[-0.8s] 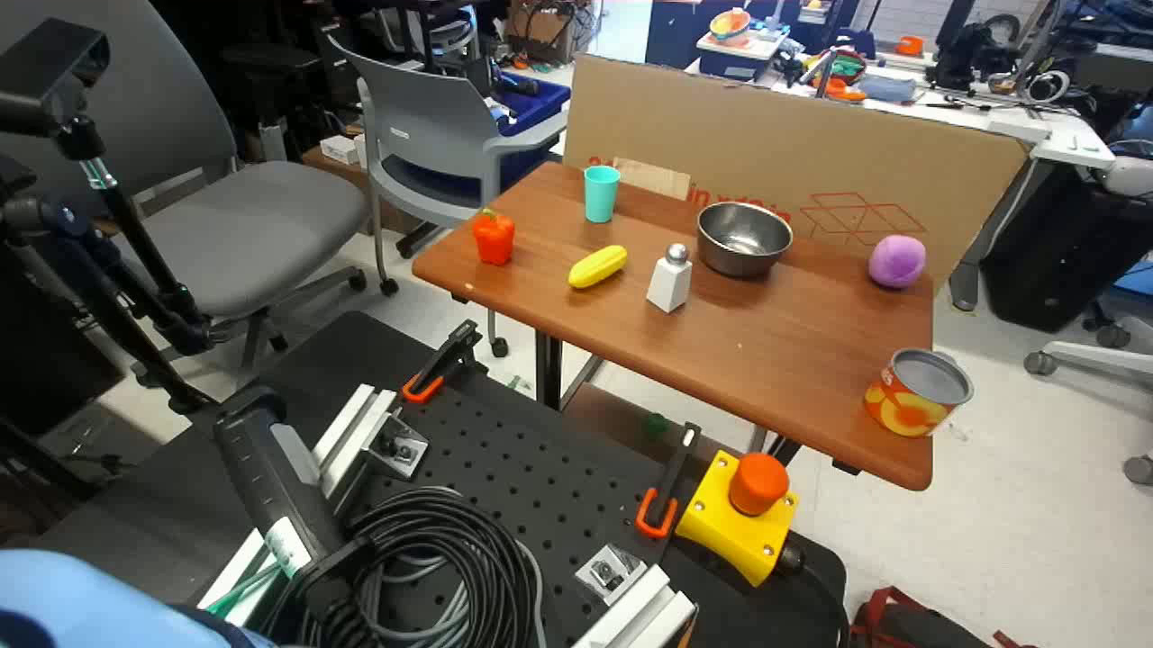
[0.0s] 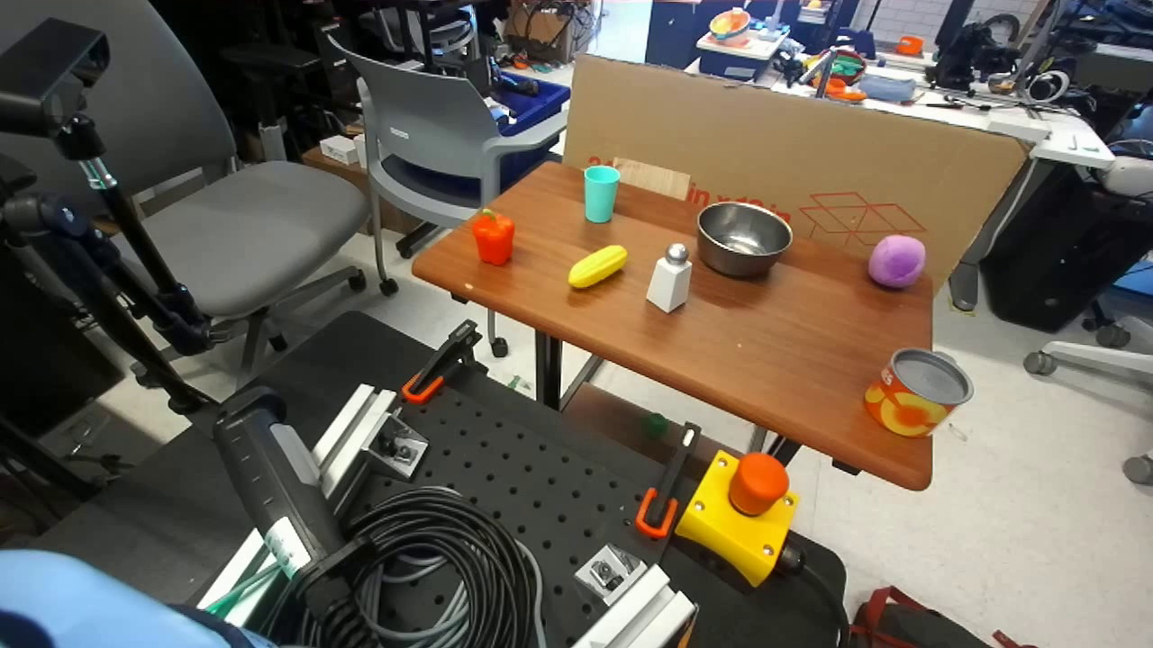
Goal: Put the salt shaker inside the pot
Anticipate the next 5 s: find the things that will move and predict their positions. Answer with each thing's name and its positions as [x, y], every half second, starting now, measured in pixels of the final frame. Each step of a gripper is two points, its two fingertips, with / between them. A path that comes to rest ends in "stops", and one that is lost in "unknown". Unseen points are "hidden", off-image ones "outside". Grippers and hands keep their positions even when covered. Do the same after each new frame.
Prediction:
white salt shaker with silver cap: [670, 279] [670, 279] [670, 279] [670, 279] [670, 279] [670, 279] [684, 257] [755, 165] [778, 140] [765, 180] [749, 218]
gripper: outside/[957, 52] [953, 120]/[807, 97] [802, 188]/[710, 169] [728, 239]/[652, 223] [709, 282]/[637, 266] [698, 288]/[646, 278] [691, 266]/[664, 263] [770, 173]/[737, 170] [793, 146]/[762, 140] [778, 183]/[751, 178] [762, 223]/[736, 217]

